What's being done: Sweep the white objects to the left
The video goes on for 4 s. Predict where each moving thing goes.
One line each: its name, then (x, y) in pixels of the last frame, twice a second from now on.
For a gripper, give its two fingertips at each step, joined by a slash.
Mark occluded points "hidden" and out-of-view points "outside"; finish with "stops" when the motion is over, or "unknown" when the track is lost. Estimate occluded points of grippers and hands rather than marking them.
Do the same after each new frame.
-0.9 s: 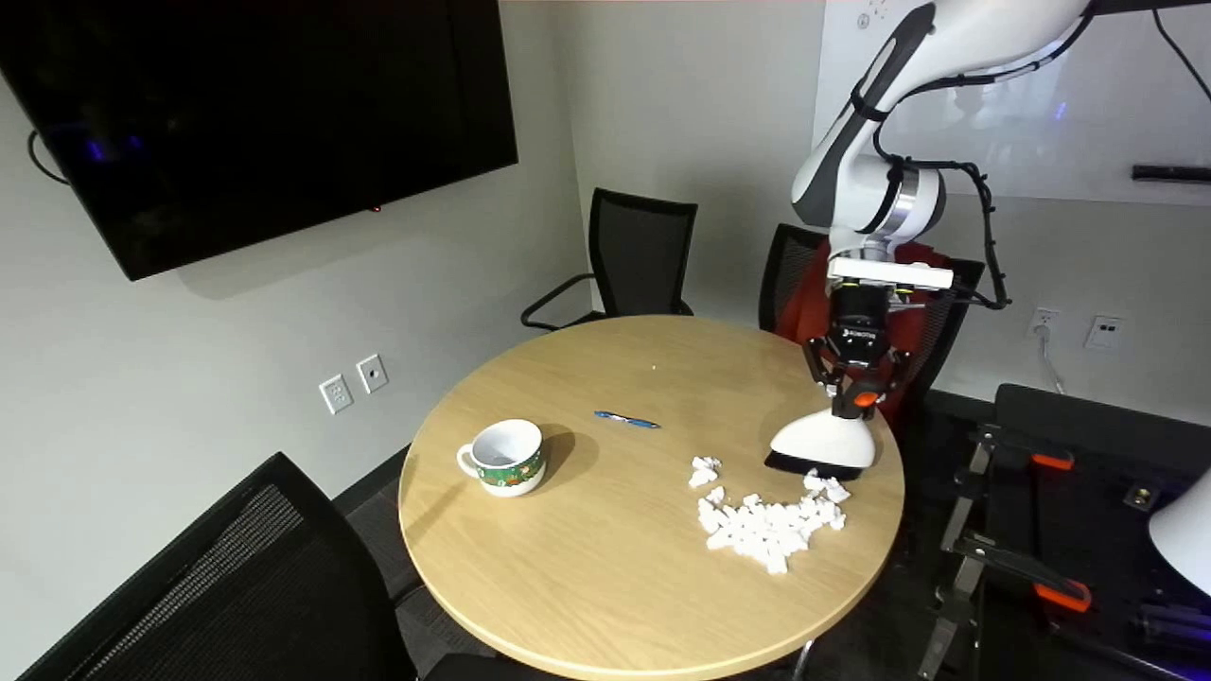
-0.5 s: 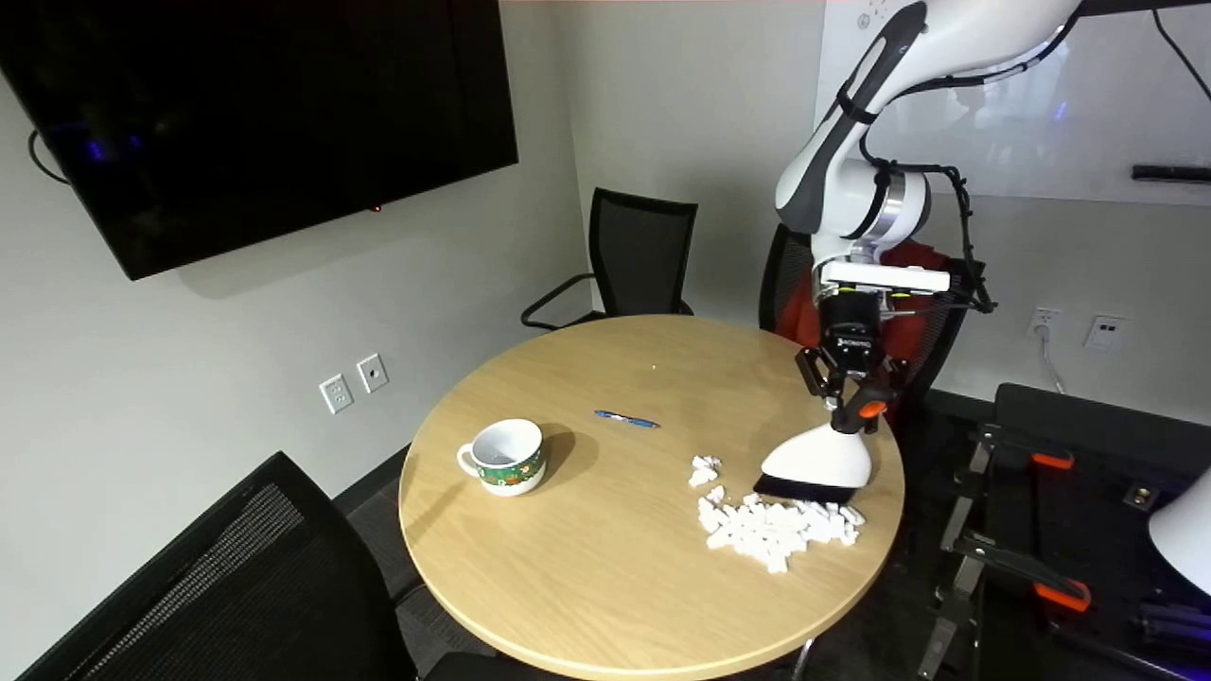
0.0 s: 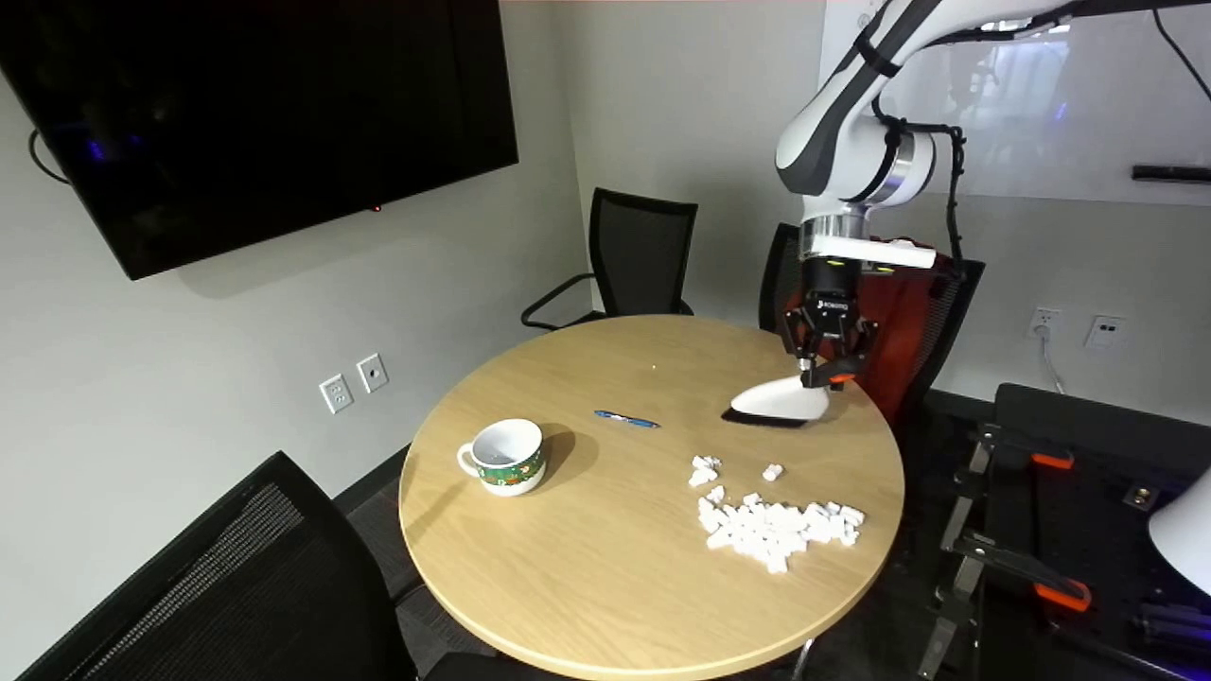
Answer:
white hand brush with black and orange handle: (787, 397) (766, 346) (728, 350) (690, 358) (659, 379) (634, 412) (610, 445) (594, 478) (590, 503)
gripper: (834, 392)/(810, 389) (810, 344)/(789, 343) (800, 349)/(779, 349) (736, 352)/(714, 355) (681, 396)/(660, 402) (670, 416)/(650, 422) (644, 449)/(622, 455) (623, 488)/(602, 495) (618, 523)/(593, 533)

